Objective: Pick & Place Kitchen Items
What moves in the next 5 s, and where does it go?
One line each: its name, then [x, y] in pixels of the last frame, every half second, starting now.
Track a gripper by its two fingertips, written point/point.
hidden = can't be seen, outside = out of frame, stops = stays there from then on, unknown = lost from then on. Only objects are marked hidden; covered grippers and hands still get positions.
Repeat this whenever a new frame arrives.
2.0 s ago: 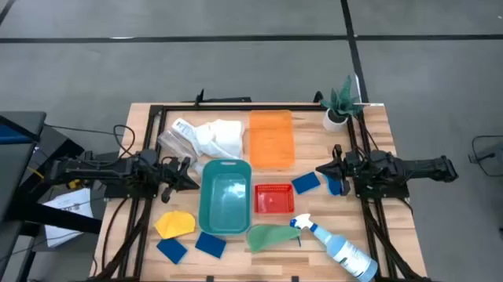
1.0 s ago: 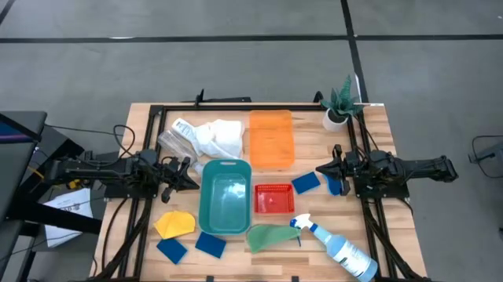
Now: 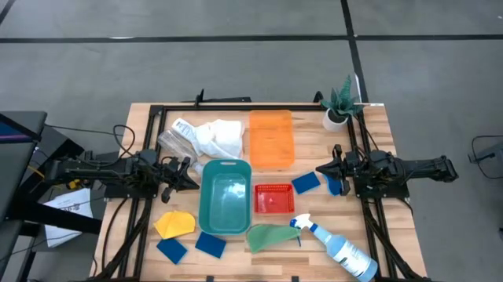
robot's left gripper: [199, 188]/[199, 188] [185, 143]/[185, 144] [177, 127]/[177, 127] [157, 101]/[157, 101] [190, 81]/[192, 87] [207, 75]/[218, 83] [219, 81]/[233, 91] [223, 105]/[237, 115] [220, 121]/[235, 129] [214, 135]/[228, 144] [217, 134]/[221, 150]
robot's right gripper: [316, 169]/[316, 169] [316, 169]/[316, 169] [316, 168]/[316, 168] [359, 131]/[359, 131] [393, 114]/[393, 114] [390, 116]/[389, 115] [380, 111]/[368, 101] [376, 108]/[365, 97] [375, 109]/[364, 98] [371, 110]/[362, 99] [371, 112]/[360, 101]

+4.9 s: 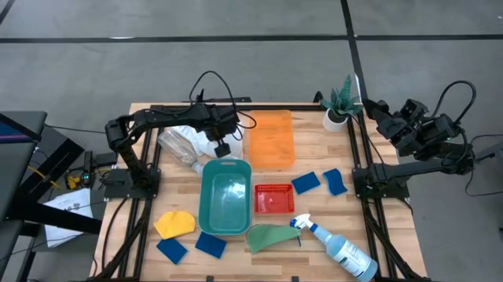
white paper towel: [220, 139] [220, 139] [220, 140] [220, 142] [223, 140] [220, 131] [221, 115] [227, 92] [225, 77] [230, 71] [244, 81]
robot's left gripper: [218, 134]/[224, 149] [220, 131]/[221, 147] [217, 141]/[216, 157] [216, 145]/[215, 156] [215, 144]/[215, 145] [217, 125]/[218, 125] [218, 111]/[218, 112] [211, 78]/[212, 79] [206, 65]/[207, 65] [220, 66]/[220, 67] [241, 76]/[240, 77]
robot's right gripper: [370, 111]/[360, 100] [371, 112]/[360, 102] [371, 112]/[360, 102] [371, 112]/[361, 101] [371, 112]/[360, 101] [371, 111]/[360, 101] [371, 111]/[360, 101] [358, 116]/[350, 106] [326, 122]/[322, 114] [296, 124]/[291, 117] [270, 130]/[259, 120]

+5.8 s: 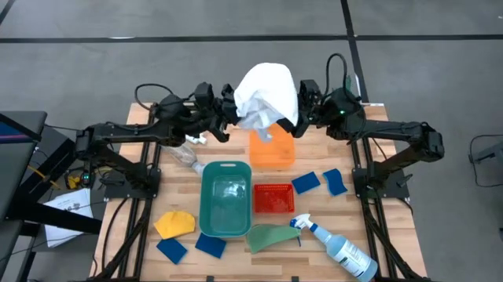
white paper towel: [266, 96] [272, 109] [271, 114] [272, 113] [275, 111] [273, 110] [275, 107] [272, 106] [266, 104] [263, 112] [264, 123]
robot's left gripper: [256, 100]/[256, 101] [266, 120]/[266, 121] [266, 116]/[266, 117] [265, 120]/[266, 124] [238, 130]/[239, 138] [268, 151]/[266, 156] [280, 137]/[279, 141] [271, 100]/[272, 104] [266, 95]/[264, 101] [255, 98]/[251, 105] [263, 108]/[262, 119]
robot's right gripper: [265, 110]/[257, 94] [264, 110]/[257, 94] [262, 113]/[255, 103] [264, 103]/[263, 102] [266, 96]/[266, 96] [265, 95]/[265, 95] [264, 102]/[264, 102] [262, 115]/[262, 115] [259, 121]/[259, 121] stops

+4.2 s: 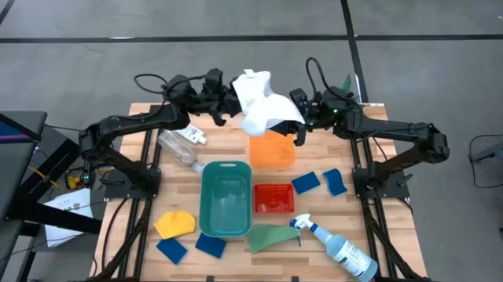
white paper towel: [263, 103] [263, 118] [265, 125] [266, 132] [266, 133] [264, 134] [249, 128] [240, 106] [249, 93] [248, 114] [259, 125]
robot's left gripper: [260, 92]/[256, 99] [259, 105]/[253, 114] [265, 110]/[264, 120] [271, 120]/[271, 129] [274, 124]/[274, 129] [271, 129]/[271, 129] [251, 117]/[251, 118] [234, 84]/[234, 85] [246, 83]/[246, 84] [250, 114]/[249, 114] [257, 138]/[257, 139]
robot's right gripper: [258, 123]/[258, 123] [258, 119]/[258, 119] [257, 126]/[257, 126] [256, 131]/[256, 131] [254, 133]/[254, 133] [255, 136]/[254, 135] [256, 134]/[255, 129] [255, 139]/[254, 134] [255, 136]/[253, 131] [252, 126]/[251, 122] [256, 116]/[252, 113]

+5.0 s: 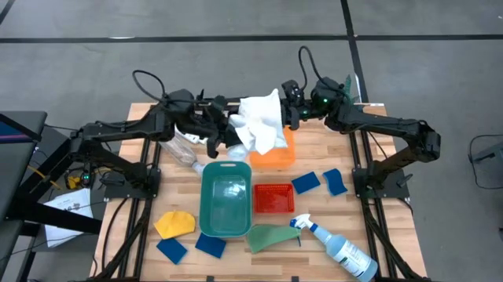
white paper towel: [259, 125] [252, 115] [253, 104] [248, 89] [249, 103] [256, 111] [255, 114] stops
robot's left gripper: [257, 138]/[257, 139] [256, 129]/[256, 130] [256, 108]/[256, 109] [250, 82]/[250, 83] [246, 97]/[246, 97] [253, 110]/[252, 111] [259, 117]/[259, 117] [262, 120]/[262, 120] [262, 120]/[262, 120] [252, 119]/[252, 120] [256, 115]/[257, 119]
robot's right gripper: [256, 116]/[252, 113] [262, 125]/[254, 118] [261, 134]/[253, 128] [259, 147]/[252, 140] [255, 128]/[251, 121] [270, 119]/[259, 111] [261, 127]/[251, 113] [256, 123]/[251, 115] [255, 117]/[253, 114] [256, 119]/[254, 116] [257, 119]/[256, 118]

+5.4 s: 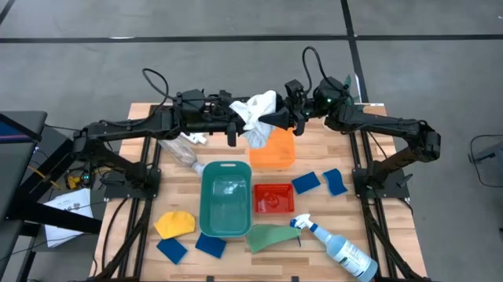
white paper towel: [256, 117] [259, 117] [262, 118] [263, 119] [261, 126] [253, 154] [242, 177] [226, 194] [217, 207] [220, 207] [222, 207]
robot's left gripper: [262, 120]/[262, 120] [270, 119]/[270, 120] [271, 121]/[271, 121] [265, 120]/[266, 123] [231, 124]/[231, 129] [207, 113]/[209, 118] [192, 110]/[195, 115] [164, 104]/[166, 110] [162, 111]/[164, 116] [163, 115]/[164, 121] [163, 115]/[164, 121]
robot's right gripper: [258, 120]/[254, 115] [258, 121]/[253, 114] [256, 120]/[254, 118] [255, 120]/[255, 120] [254, 125]/[254, 125] [248, 146]/[248, 146] [233, 175]/[233, 175] [214, 186]/[214, 186] [210, 198]/[210, 198] [218, 193]/[218, 193] [218, 195]/[218, 195]

